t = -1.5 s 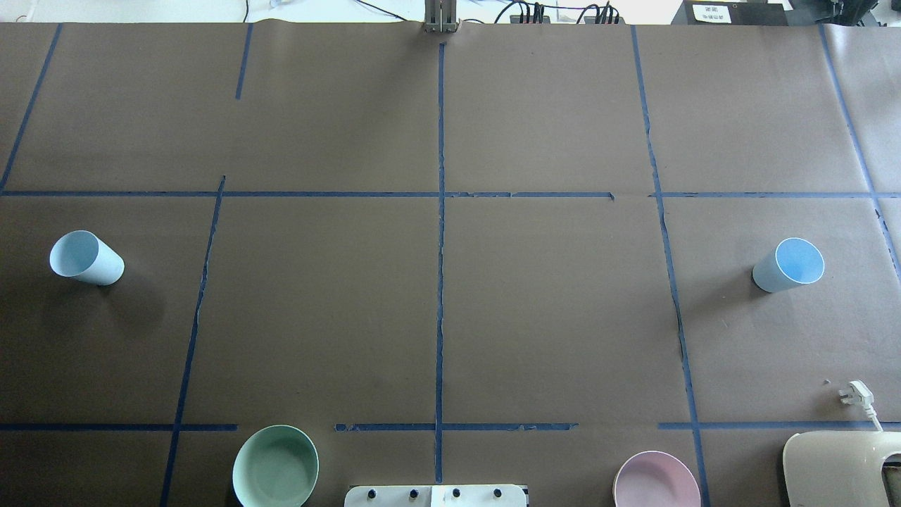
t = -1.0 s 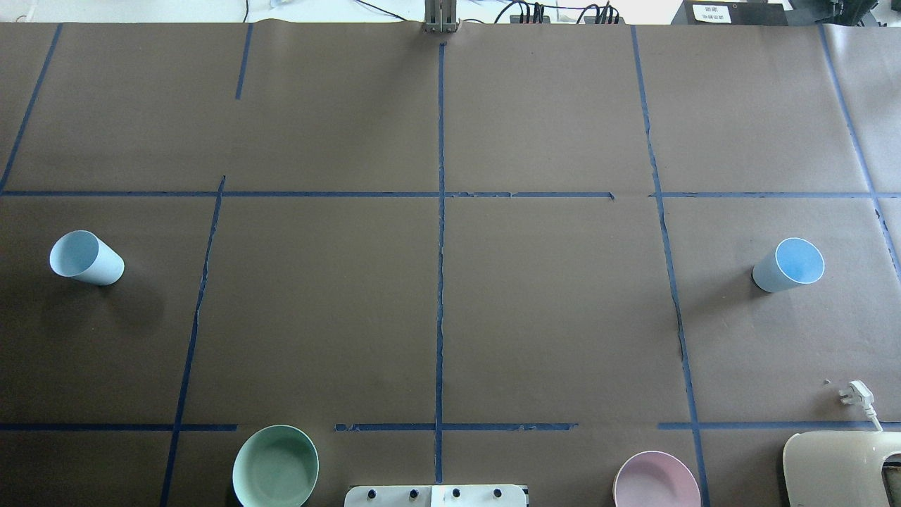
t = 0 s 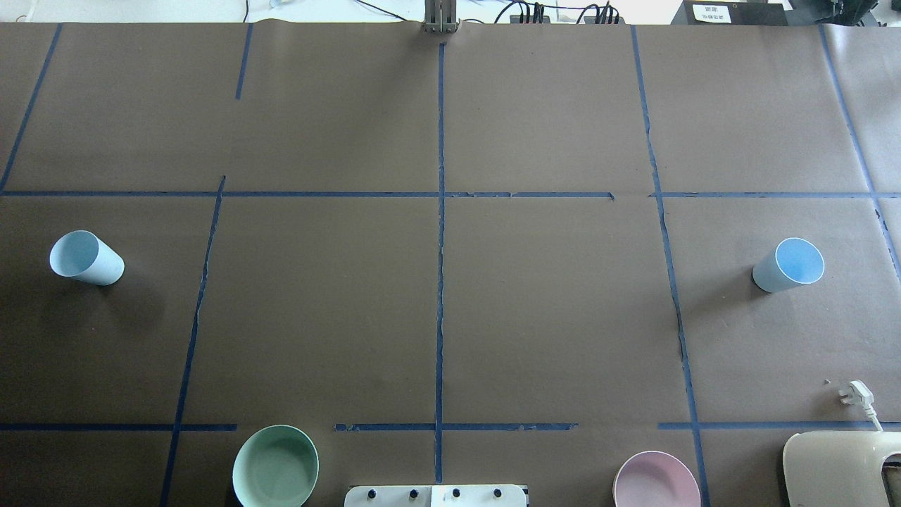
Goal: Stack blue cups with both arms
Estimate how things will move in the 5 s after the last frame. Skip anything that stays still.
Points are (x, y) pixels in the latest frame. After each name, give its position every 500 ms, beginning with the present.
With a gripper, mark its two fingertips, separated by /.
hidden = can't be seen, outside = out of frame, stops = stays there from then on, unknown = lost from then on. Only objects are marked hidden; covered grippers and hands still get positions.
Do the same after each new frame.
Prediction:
pale blue cup: (87, 258) (87, 258) (87, 258) (87, 258) (93, 256) (108, 250) (166, 218) (265, 226) (349, 255) (400, 267) (423, 274)
robot's left gripper: outside outside/(28, 227) (24, 255)/(75, 253) (34, 264)/(84, 263) (72, 259)/(84, 258) (92, 256)/(94, 256) (144, 218)/(147, 218) (246, 237)/(248, 237) (339, 268)/(341, 267) (380, 272)/(383, 271) (403, 281)/(405, 280)
robot's right gripper: outside outside outside outside outside outside outside (842, 211)/(893, 215) (812, 229)/(862, 232) (807, 237)/(857, 240) (806, 237)/(856, 240)

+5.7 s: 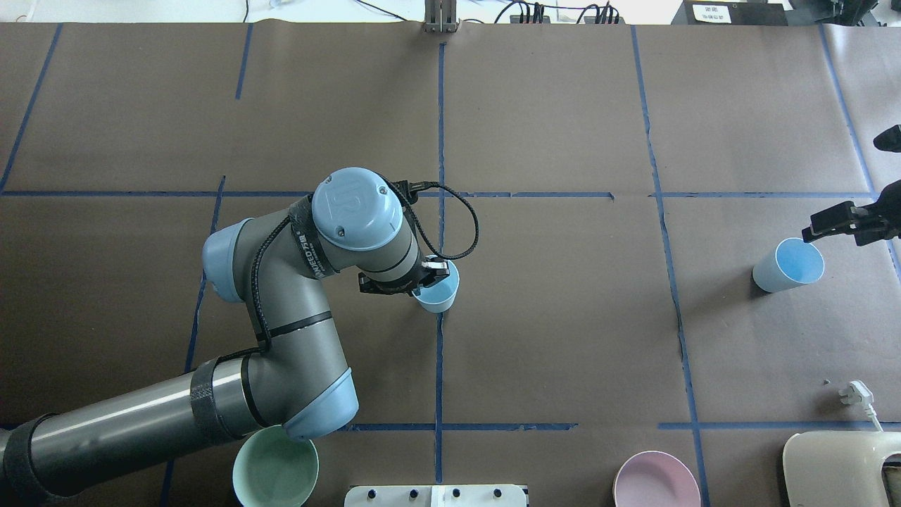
blue cup: (788, 265) (788, 265) (788, 265) (788, 263) (787, 253) (785, 244) (760, 238) (637, 243) (514, 249) (439, 267) (432, 274)
robot's left gripper: (414, 291)/(416, 290) (410, 294)/(427, 291) (391, 276)/(446, 265) (367, 242)/(427, 225) (337, 218)/(396, 199) (258, 194)/(318, 177) (102, 177)/(163, 173) outside/(7, 190) outside outside outside
robot's right gripper: (806, 237)/(855, 240) (805, 237)/(855, 240) (803, 241)/(853, 243) (800, 262)/(850, 264) (796, 273)/(834, 273) (805, 270)/(807, 270) (790, 230)/(792, 230) (690, 178)/(692, 178) (532, 237)/(535, 238) (460, 276)/(462, 277) (452, 281)/(454, 282)

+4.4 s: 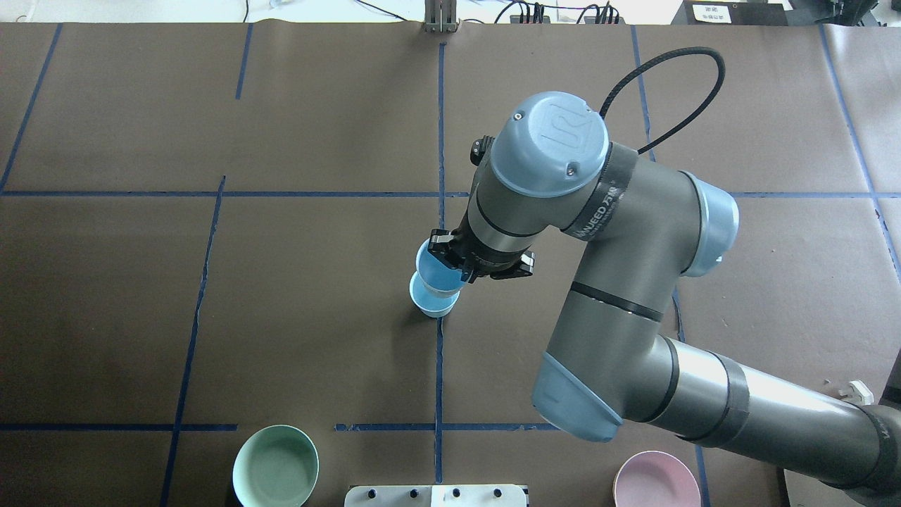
blue cup: (441, 266) (433, 273) (430, 280) (435, 286) stops
robot's right gripper: (467, 275)/(470, 275) (452, 280)/(454, 281) (448, 281)/(461, 284) (438, 261)/(491, 274) (565, 196)/(629, 202) (737, 183)/(799, 176) outside outside outside outside outside

